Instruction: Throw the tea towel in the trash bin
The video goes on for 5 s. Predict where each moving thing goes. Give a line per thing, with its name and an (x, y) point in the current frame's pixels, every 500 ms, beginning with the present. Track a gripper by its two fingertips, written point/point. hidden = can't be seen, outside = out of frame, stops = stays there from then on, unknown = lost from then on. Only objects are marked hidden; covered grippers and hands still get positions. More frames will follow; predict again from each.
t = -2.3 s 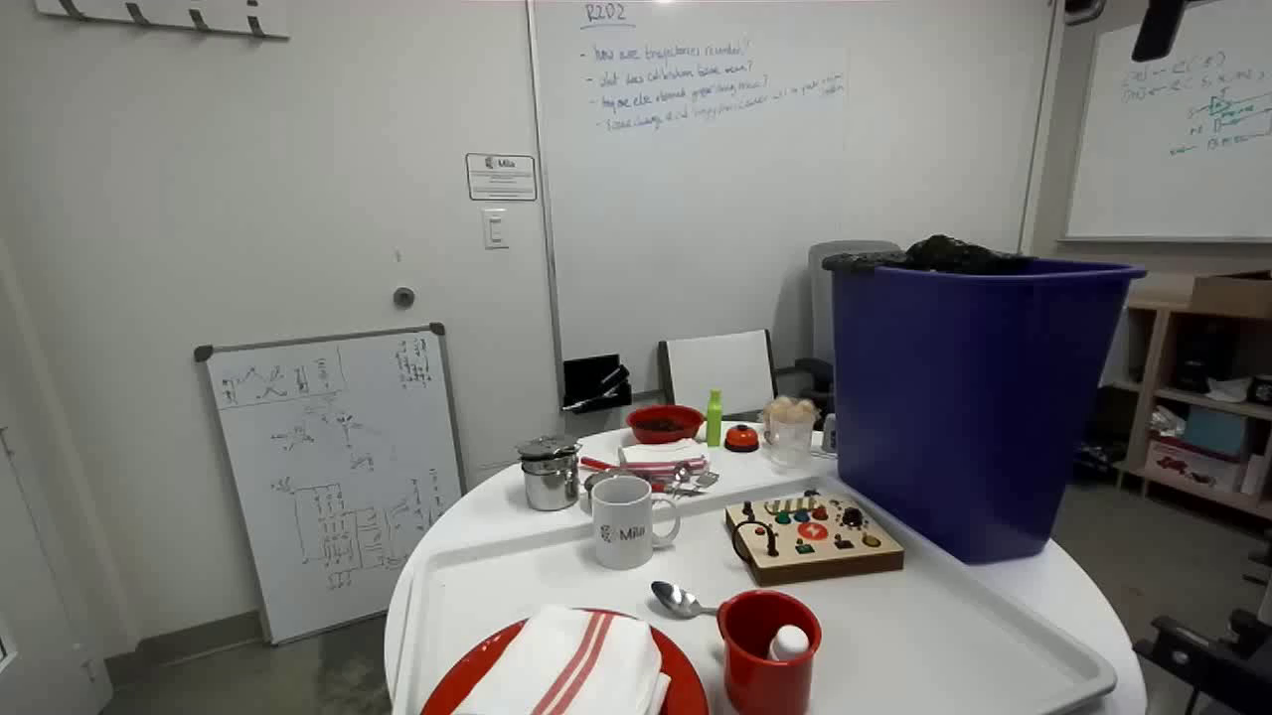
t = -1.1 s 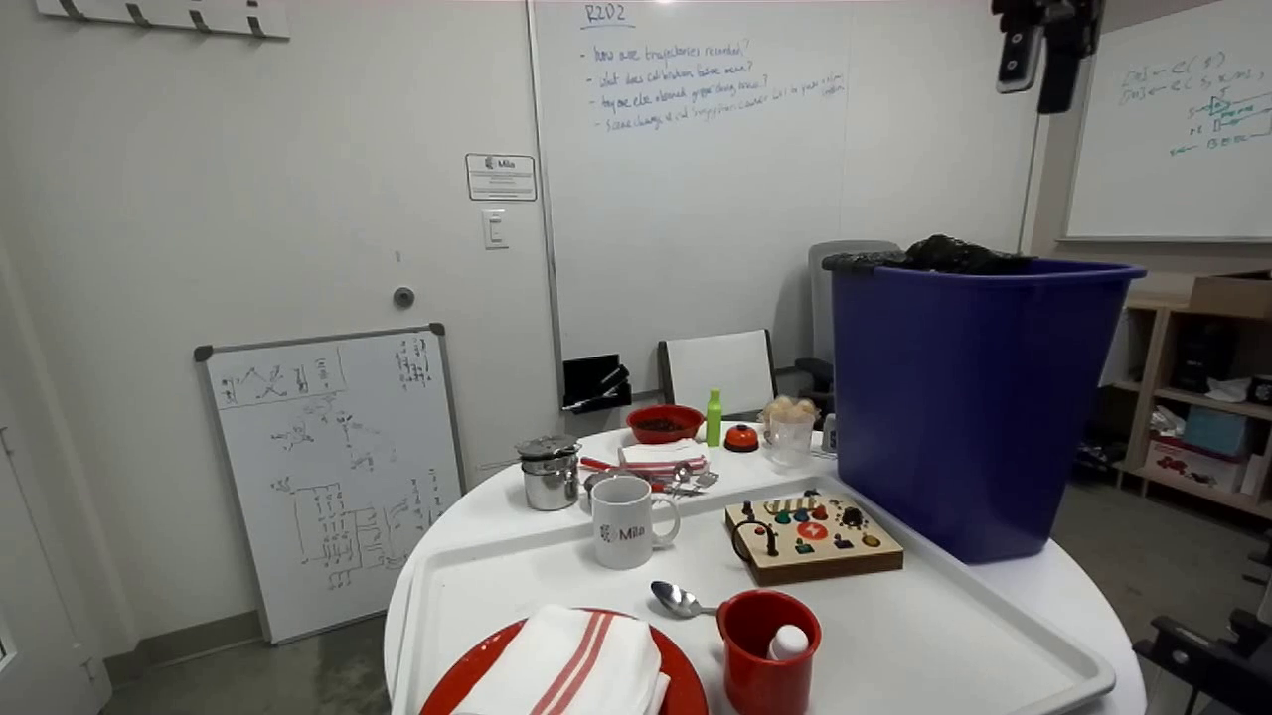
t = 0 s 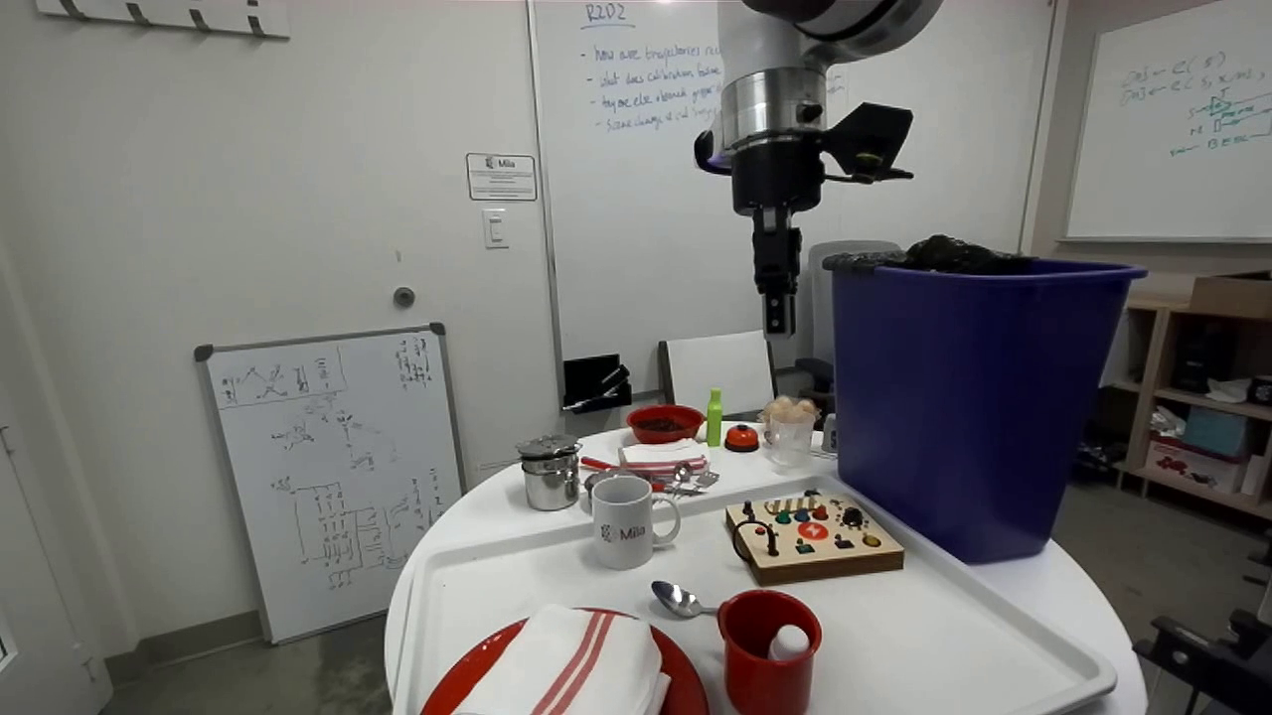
gripper: (784, 337)/(776, 343) (712, 364)/(695, 377) (604, 499)/(580, 516) (589, 530)/(563, 544) (593, 565)/(558, 582) (612, 603)/(570, 628) (621, 583)/(579, 611) (625, 617)/(580, 647) (624, 649)/(582, 678) (607, 668)/(592, 679) (592, 665)/(586, 670)

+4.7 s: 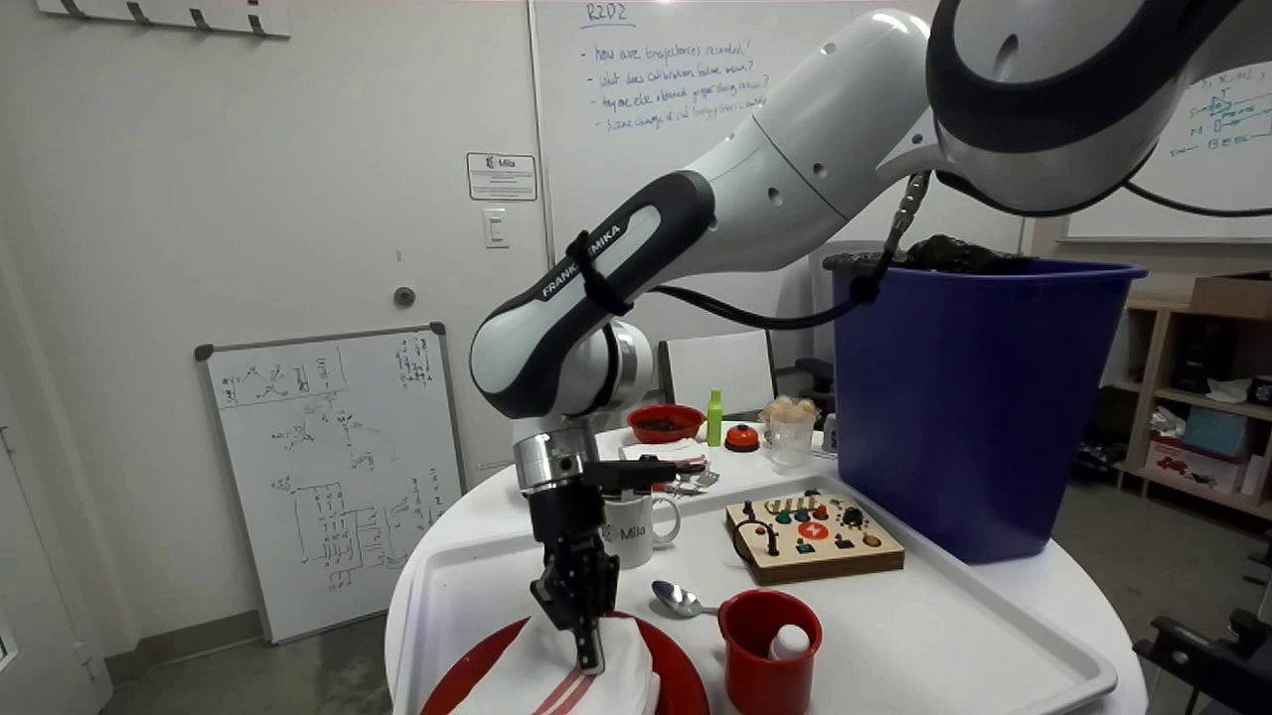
white tea towel with red stripes: (562, 679) (529, 668) (501, 624) (568, 545) (612, 490) (655, 435) (698, 381) (751, 269) (850, 205) (970, 164) (1056, 158)
gripper: (601, 670)/(597, 674) (559, 645)/(553, 649) (514, 577)/(511, 581) (572, 501)/(569, 503) (674, 404)/(672, 405) (702, 391)/(700, 392) (707, 340)/(703, 340) (748, 228)/(742, 227) (853, 141)/(845, 141) (958, 112)/(947, 113) (1057, 94)/(1044, 96)

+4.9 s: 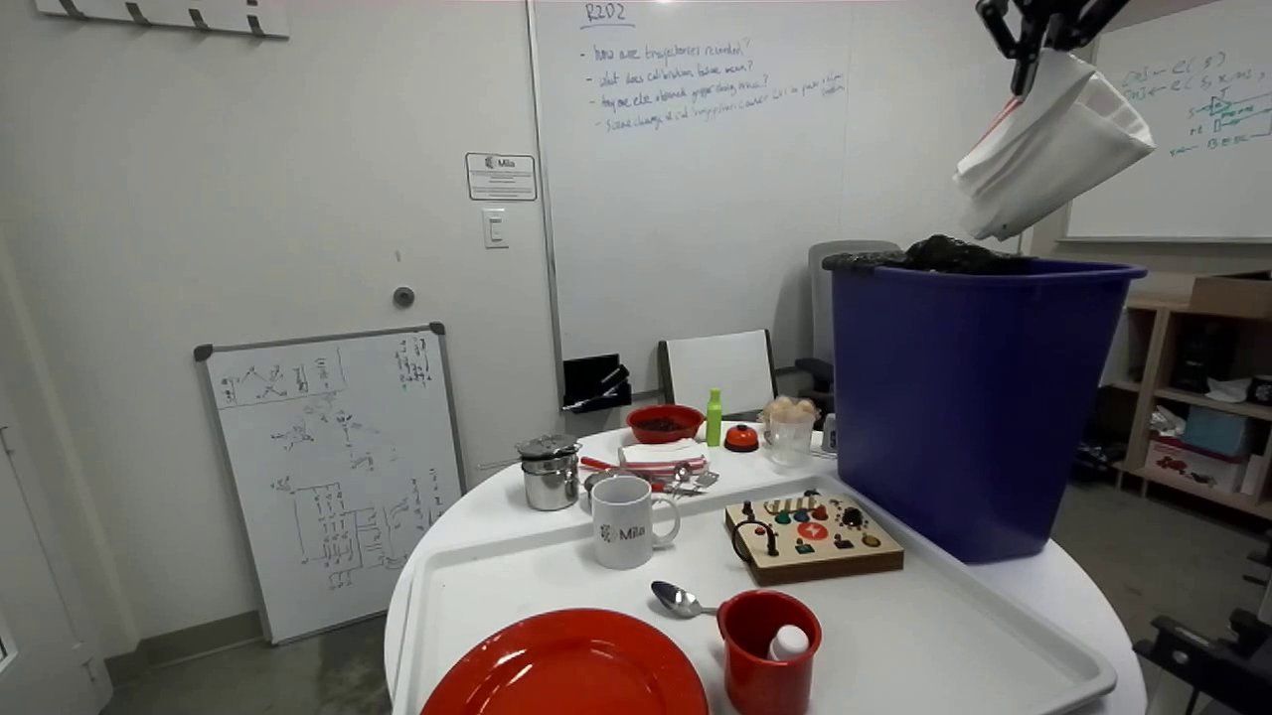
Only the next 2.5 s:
white tea towel with red stripes: (1051, 147) (1068, 187) (1046, 251) (1007, 292) hidden hidden
gripper: (1034, 97)/(1023, 99) (1056, 132)/(1043, 134) (1011, 228)/(999, 230) (976, 265)/(966, 266) (965, 295)/(950, 293) (972, 296)/(918, 283)

